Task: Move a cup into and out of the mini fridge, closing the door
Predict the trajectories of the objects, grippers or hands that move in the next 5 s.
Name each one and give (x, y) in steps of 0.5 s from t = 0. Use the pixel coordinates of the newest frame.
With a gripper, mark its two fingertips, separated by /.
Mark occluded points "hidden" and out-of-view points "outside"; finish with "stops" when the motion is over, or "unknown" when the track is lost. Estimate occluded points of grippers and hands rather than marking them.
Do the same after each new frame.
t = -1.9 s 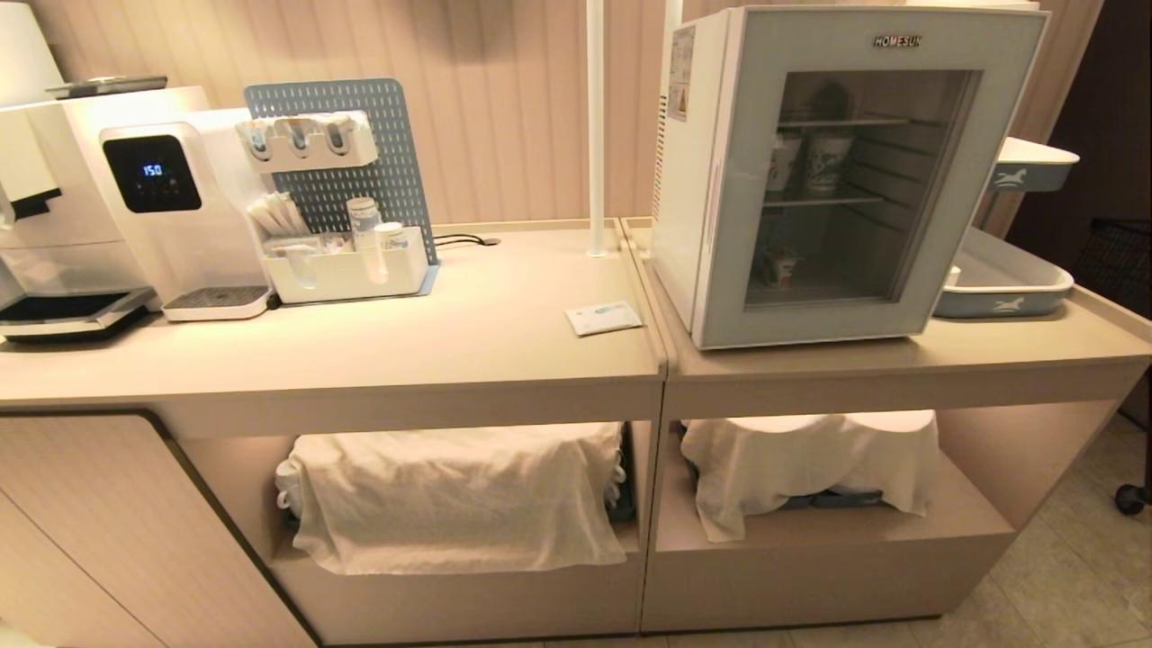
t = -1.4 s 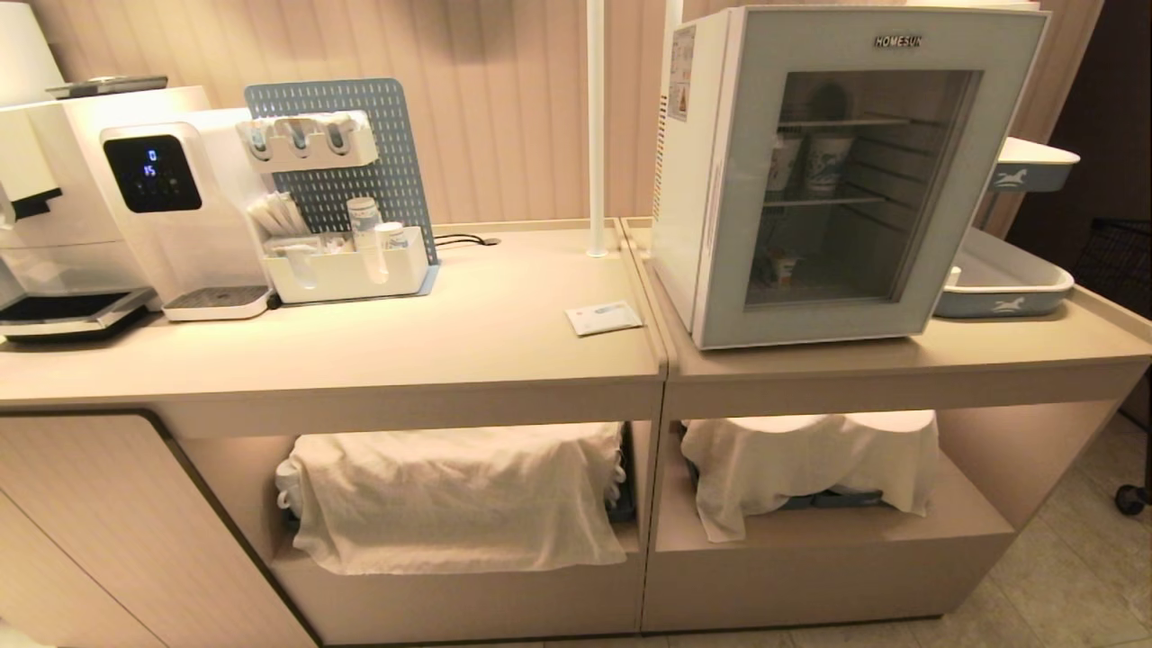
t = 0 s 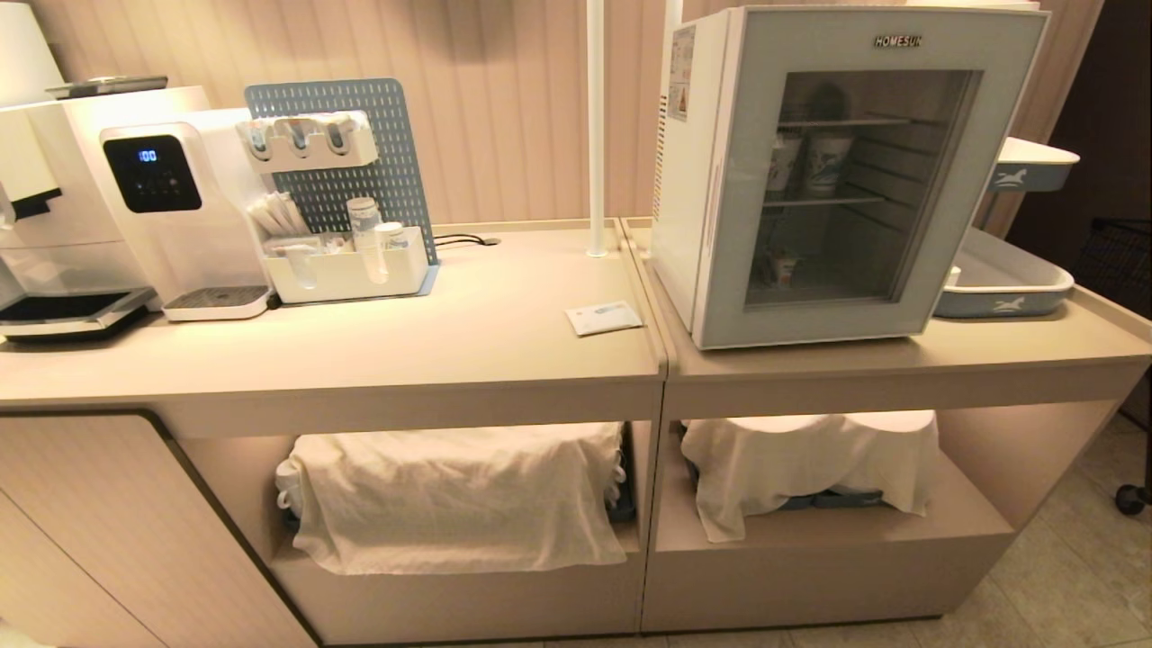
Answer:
mini fridge glass door: (857, 176) (857, 176) (857, 176) (857, 176) (857, 176) (854, 176) (888, 176) (956, 176) (1004, 176) (1026, 180) (1043, 204)

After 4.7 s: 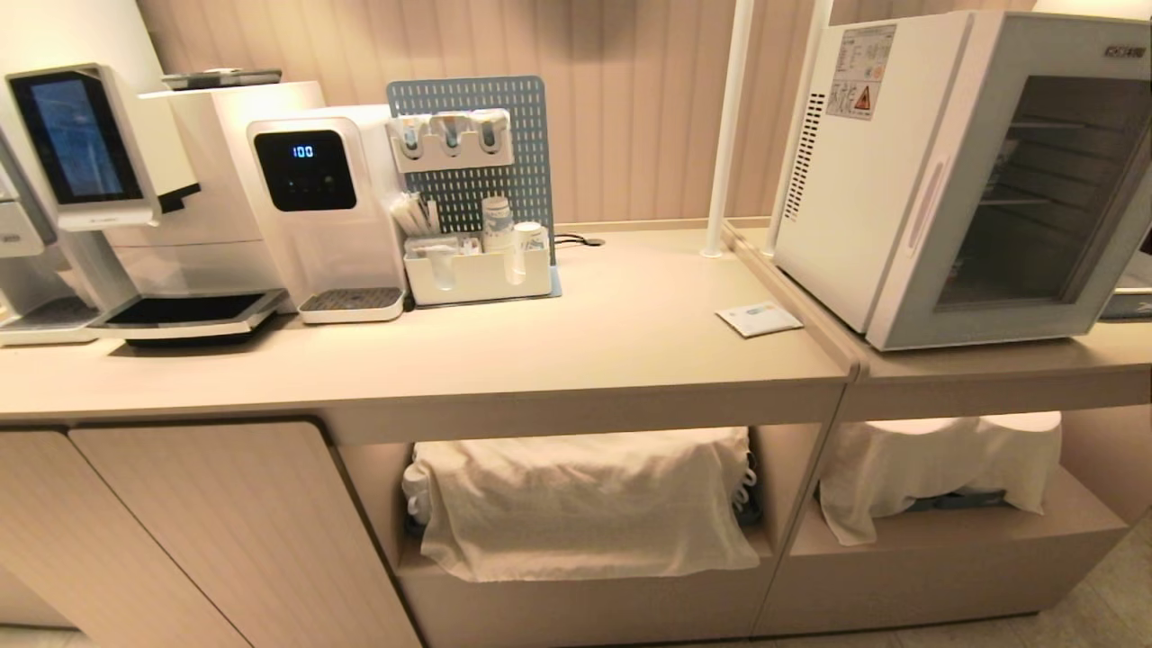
mini fridge glass door: (1031, 182) (1049, 216) (1067, 249) (1075, 263) stops
robot's right gripper: outside outside outside outside outside outside outside outside outside outside (1066, 234)/(1069, 232)

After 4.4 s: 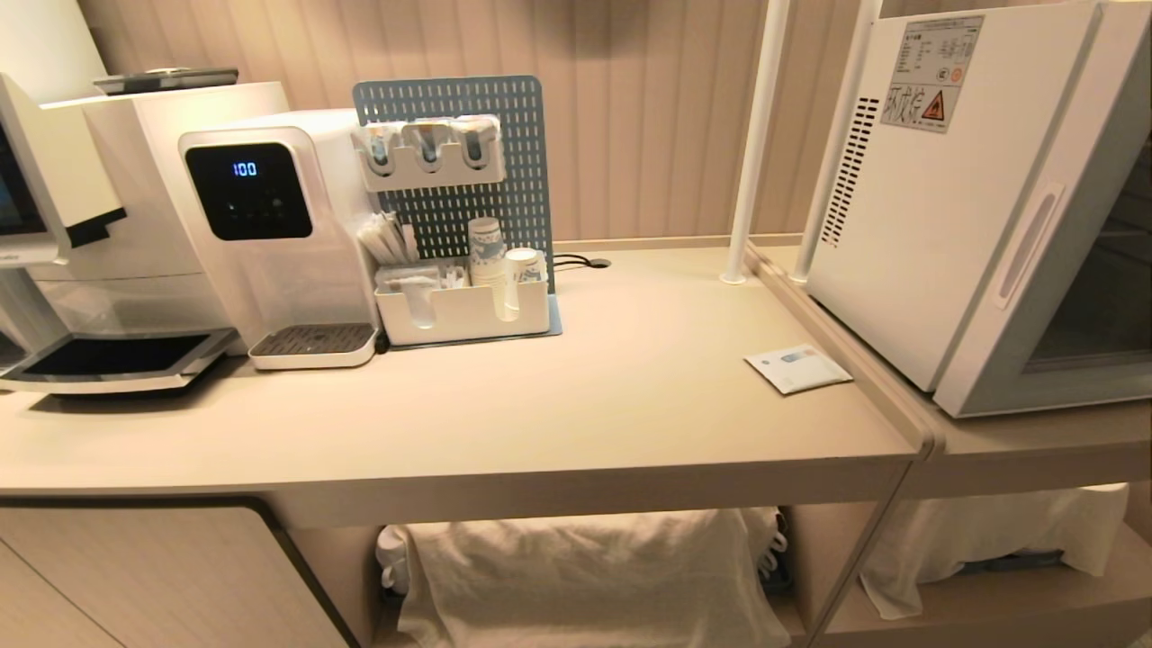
mini fridge glass door: (1075, 263) (1075, 263) (1075, 263) (1075, 263) (1075, 263) (1080, 270) (1092, 314) (1108, 388) (1110, 396) (1125, 436) hidden
robot's right gripper: outside (1076, 238)/(1080, 237) (1040, 239)/(1044, 237) (1007, 247)/(1009, 245) (1001, 237)/(1004, 235) (1049, 227)/(1051, 225) (1097, 230)/(1100, 228) (1118, 259)/(1122, 257) (1129, 260)/(1132, 258) outside outside

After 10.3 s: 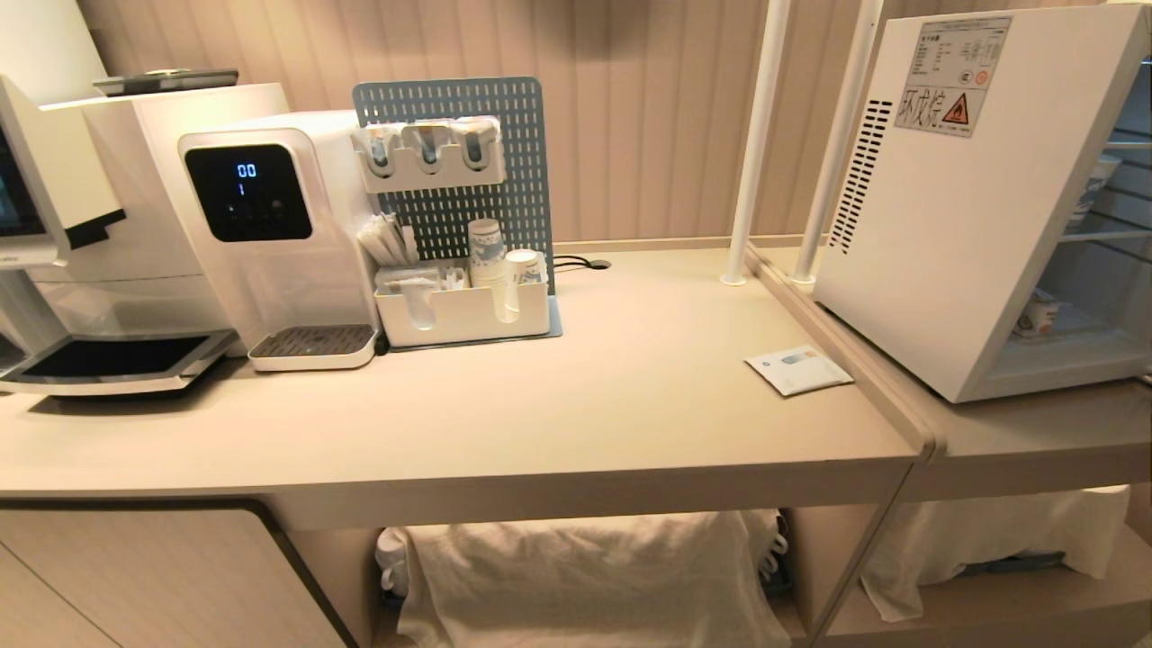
mini fridge glass door: hidden hidden hidden hidden hidden (1143, 353) (1123, 302) (1117, 291) (1104, 253) (1083, 235) (1065, 232)

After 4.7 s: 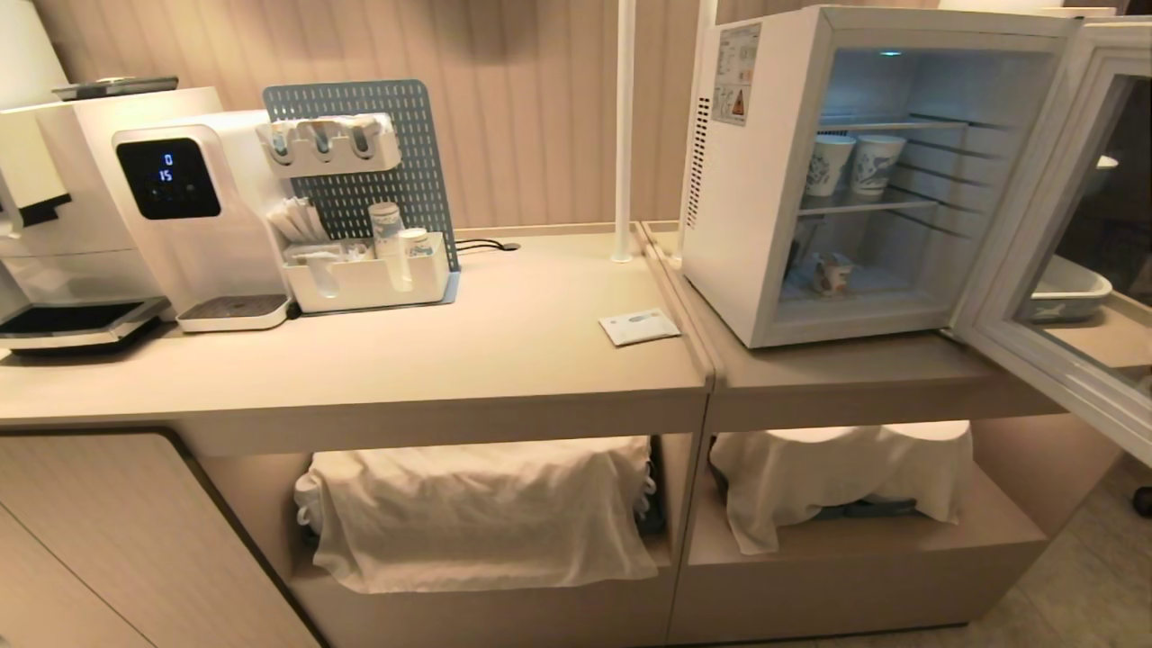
mini fridge glass door: (1073, 227) (1058, 237) (1042, 247) stops

